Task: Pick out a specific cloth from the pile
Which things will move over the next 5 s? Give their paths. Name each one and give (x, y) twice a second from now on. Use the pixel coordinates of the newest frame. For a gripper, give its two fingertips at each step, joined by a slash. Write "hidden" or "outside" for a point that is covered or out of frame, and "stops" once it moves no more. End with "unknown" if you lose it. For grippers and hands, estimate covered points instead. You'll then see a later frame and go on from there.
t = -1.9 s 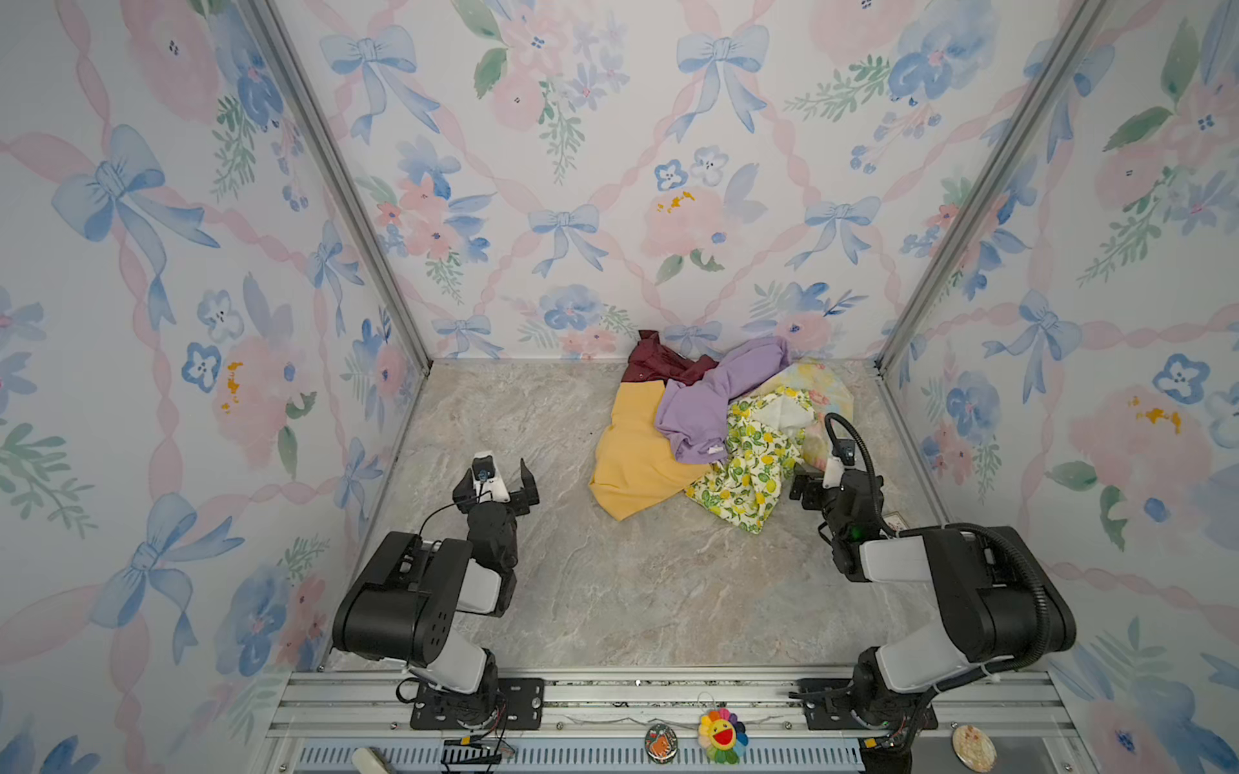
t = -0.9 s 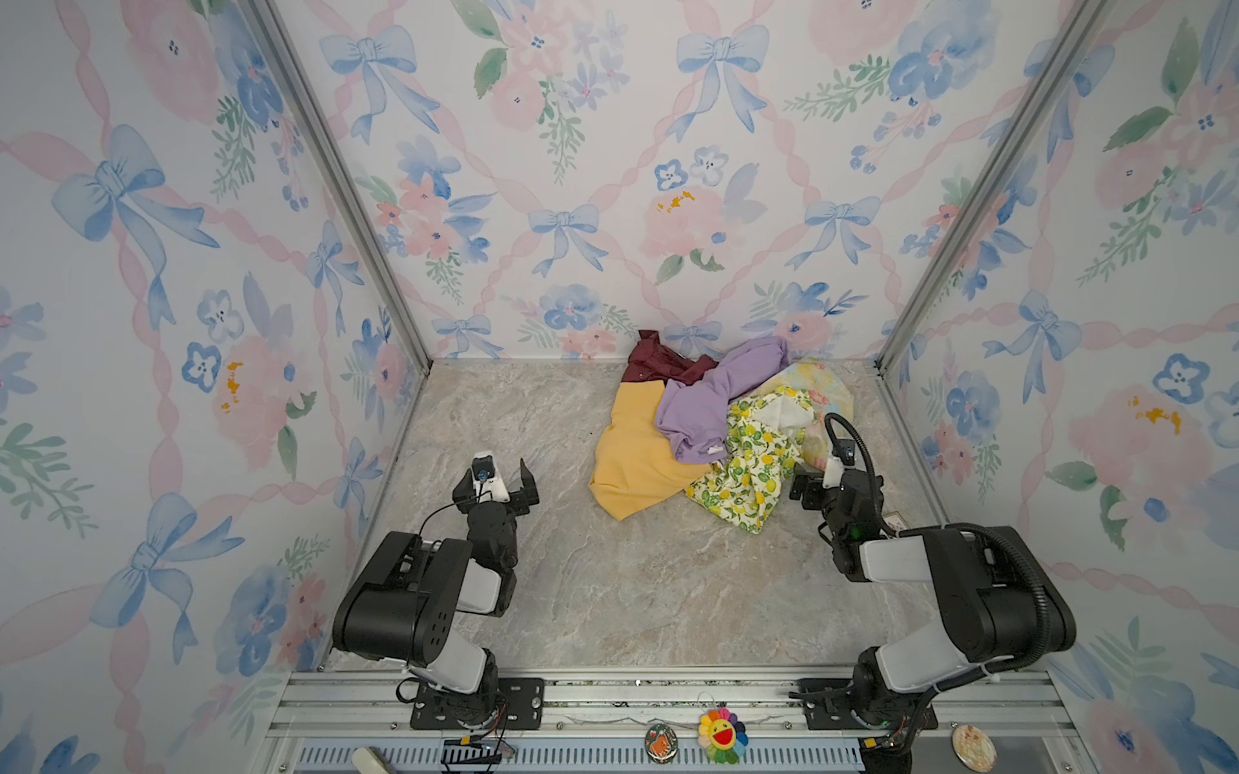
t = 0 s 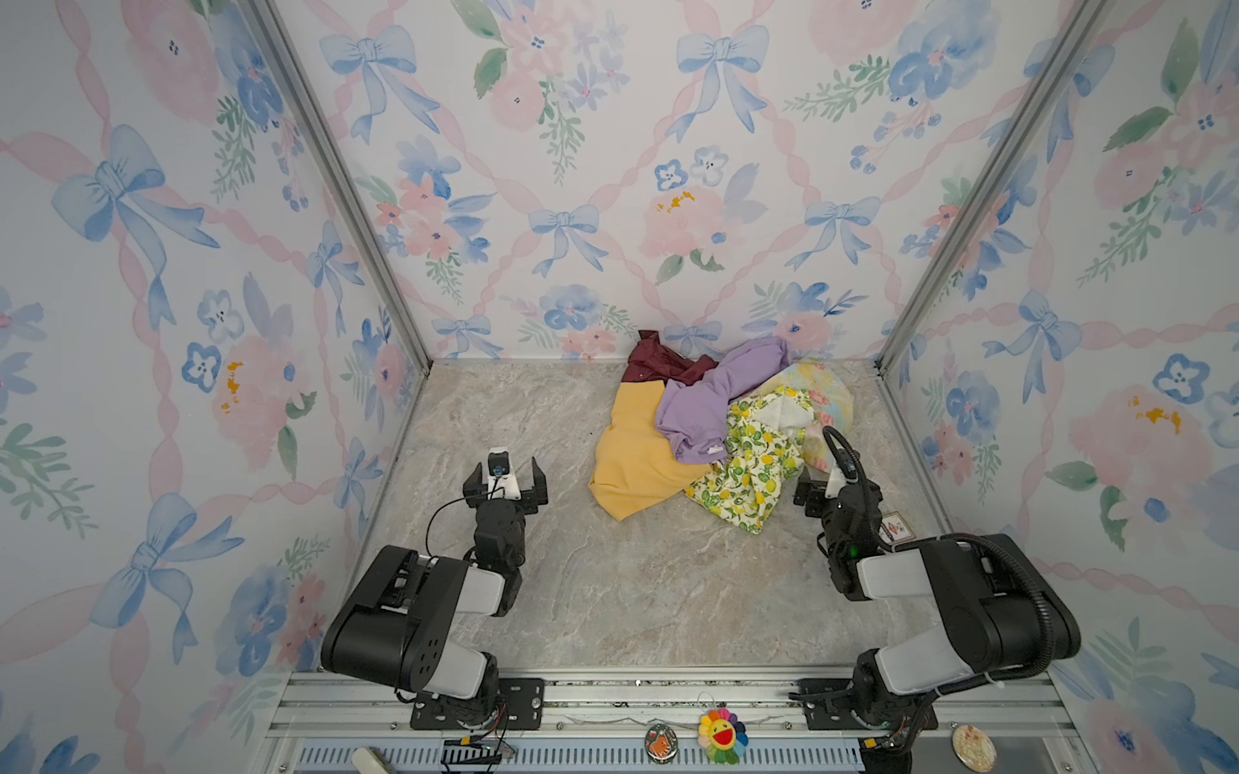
robot's left gripper: (484, 465)/(534, 461) (522, 432)/(571, 437) (567, 418)/(615, 426) (594, 427)/(640, 437) (595, 434)/(639, 444) (585, 412)/(625, 408) (633, 385)/(666, 375) (639, 360)/(671, 352) (630, 357)/(663, 354) (641, 366)/(658, 364) (655, 351)/(657, 350)
robot's right gripper: (804, 469)/(853, 474) (809, 464)/(860, 471) (863, 436)/(916, 460) (827, 410)/(881, 427) (760, 412)/(814, 415) (738, 434)/(790, 427) (753, 483)/(804, 476) (754, 496)/(803, 488) (750, 498)/(799, 489) (752, 495)/(803, 487) (756, 489)/(808, 483)

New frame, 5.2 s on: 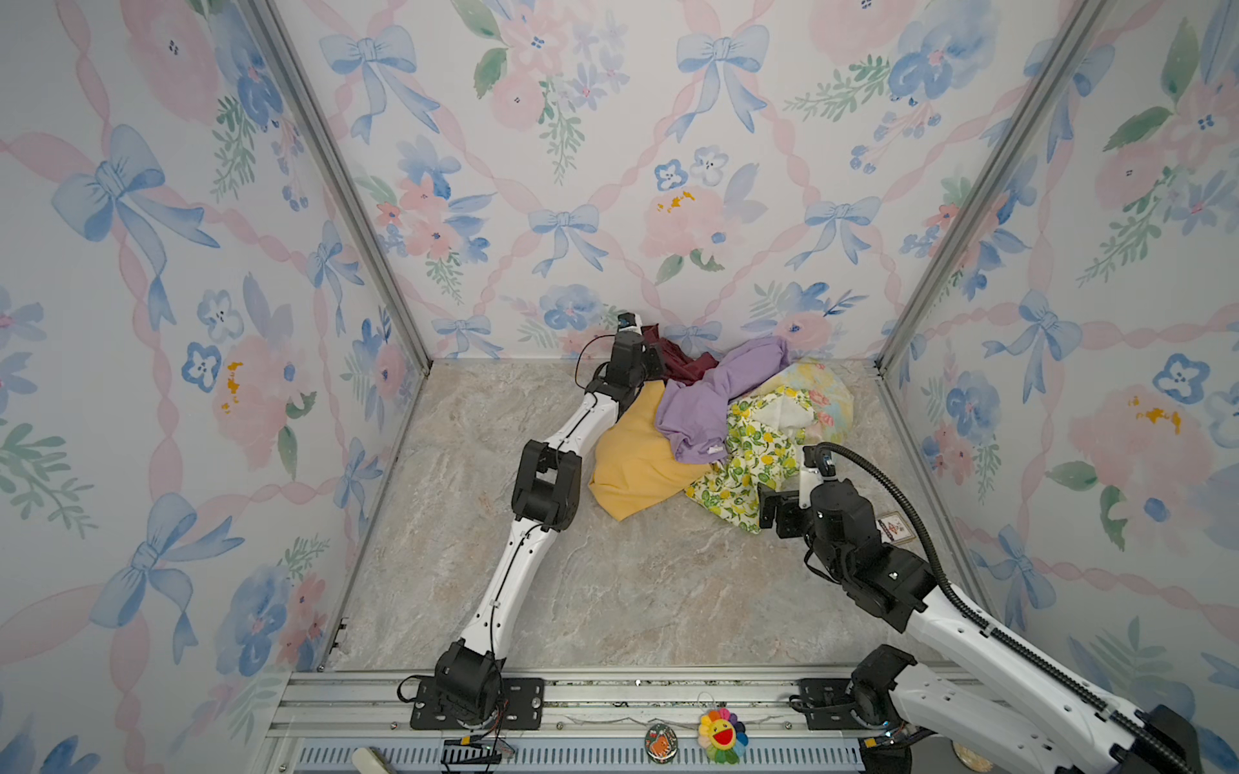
maroon cloth: (672, 360) (679, 337) (667, 308) (637, 283) (552, 298) (439, 327) (432, 355) (472, 384) (489, 393) (501, 424) (505, 450)
robot's left gripper: (657, 348)/(658, 347) (667, 296)/(669, 296) (668, 231)/(670, 231) (640, 155)/(642, 155) (488, 117)/(490, 116) (345, 147)/(347, 147) (365, 186)/(367, 185) (439, 246)/(441, 246) (452, 250)/(453, 249) (450, 331)/(452, 331) (469, 425)/(471, 424)
robot's right gripper: (758, 486)/(811, 481) (756, 472)/(810, 469) (753, 443)/(807, 440) (724, 389)/(777, 380) (673, 399)/(720, 378) (632, 443)/(675, 410) (628, 453)/(671, 419) (634, 464)/(675, 431) (645, 456)/(686, 428) (649, 475)/(690, 448) (666, 490)/(708, 465)

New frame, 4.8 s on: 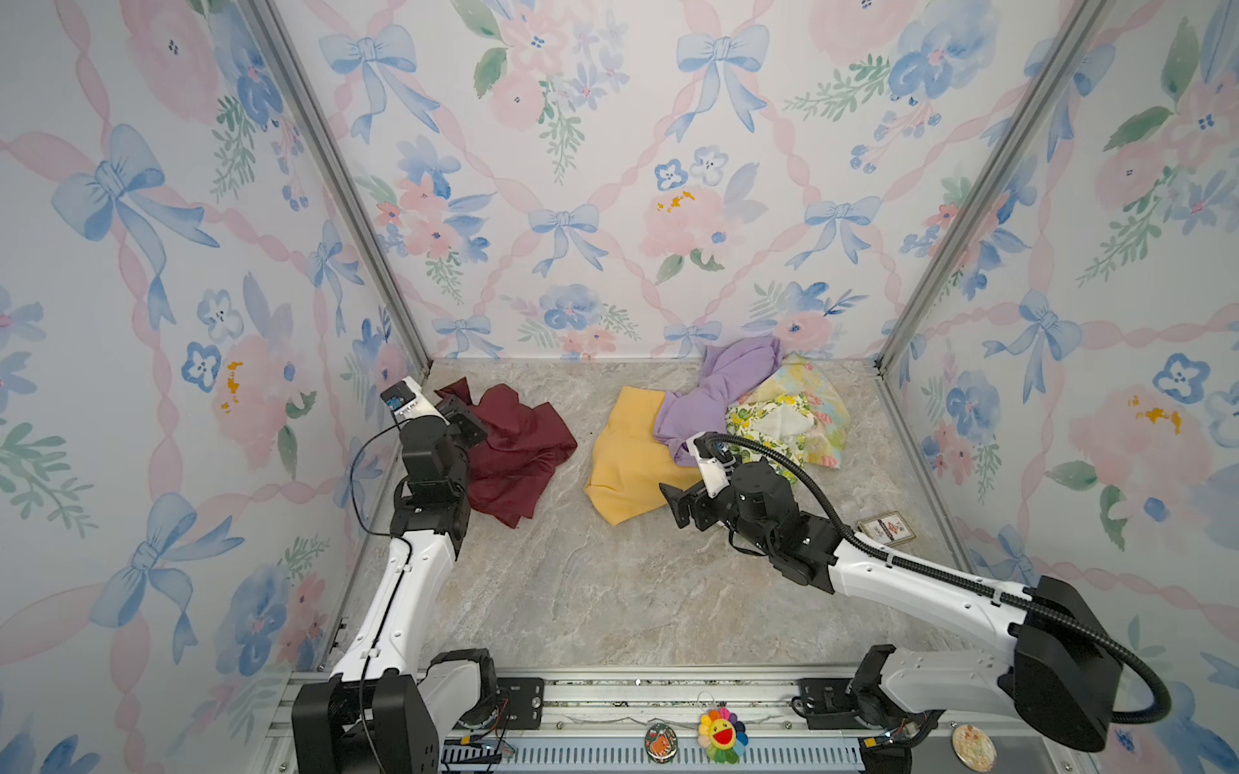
maroon cloth: (507, 447) (501, 457) (496, 426) (482, 420) stops
robot's left gripper: (454, 401)/(455, 400) (503, 472)/(505, 472) (503, 446)/(504, 446) (498, 437)/(500, 435) (484, 434)/(509, 415) (477, 420)/(517, 399) (479, 435)/(521, 415) (488, 475)/(532, 458) (476, 452)/(526, 444) (445, 487)/(494, 471) (451, 482)/(499, 469)
robot's right gripper: (660, 486)/(702, 460) (672, 494)/(715, 471) (679, 490)/(724, 469) (686, 483)/(731, 464) (702, 463)/(750, 448) (720, 460)/(770, 446) (742, 448)/(795, 437) (758, 451)/(812, 443) (792, 459)/(846, 457) (825, 483)/(879, 493) (820, 484)/(871, 494)

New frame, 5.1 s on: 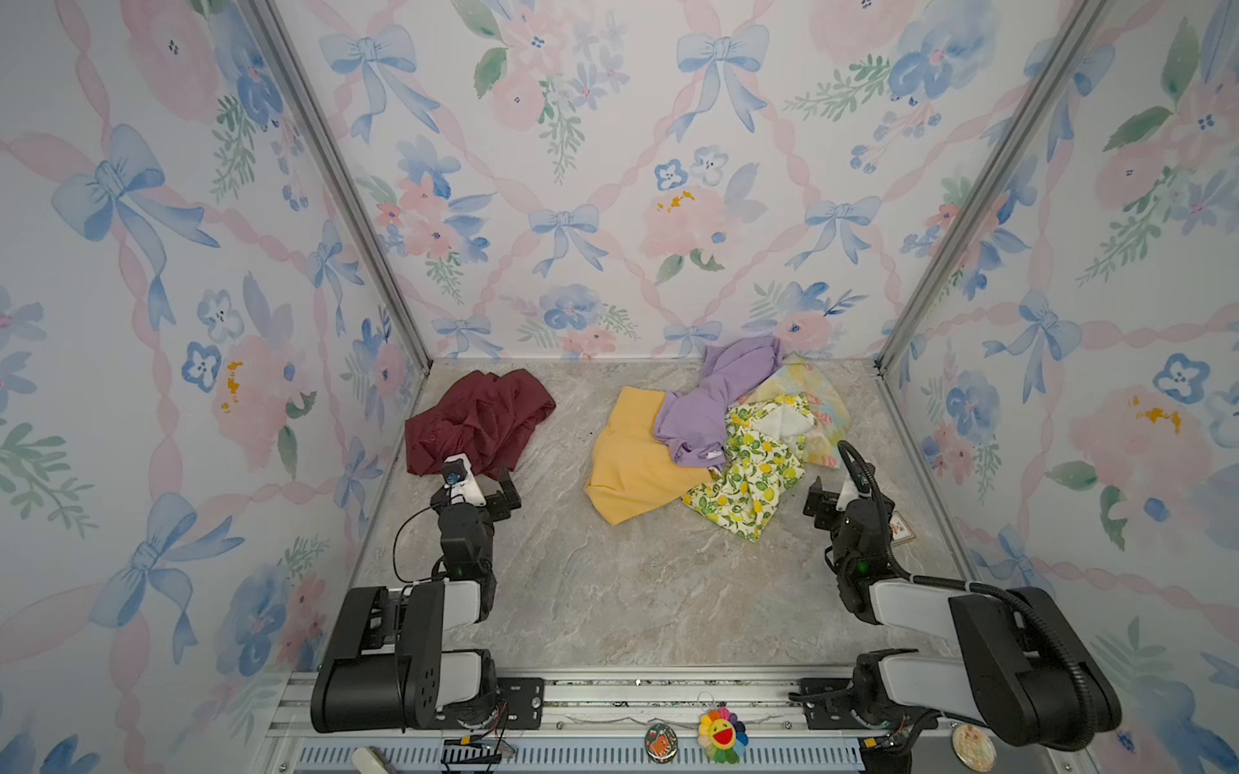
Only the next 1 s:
robot's right gripper: (819, 479)/(871, 488) (808, 467)/(857, 474) (802, 460)/(850, 465)

